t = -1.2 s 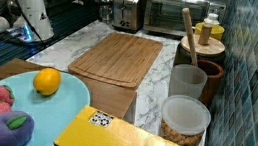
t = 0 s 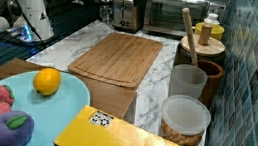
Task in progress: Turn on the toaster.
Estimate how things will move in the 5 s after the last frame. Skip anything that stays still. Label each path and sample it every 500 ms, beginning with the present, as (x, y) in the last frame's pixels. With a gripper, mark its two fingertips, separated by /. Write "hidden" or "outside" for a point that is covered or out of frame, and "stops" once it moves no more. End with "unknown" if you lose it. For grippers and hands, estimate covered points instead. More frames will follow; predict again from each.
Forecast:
toaster lever: (122, 8) (122, 8) (122, 8) (122, 8) (122, 8) (122, 8) (122, 9) (122, 12) (122, 15) stops
robot gripper: outside (131, 7)/(134, 7) (126, 6)/(129, 6) (122, 5)/(124, 5) (121, 6)/(123, 6) (121, 6)/(124, 6) (121, 8)/(124, 8) (121, 11)/(124, 11) (122, 13)/(125, 13) stops

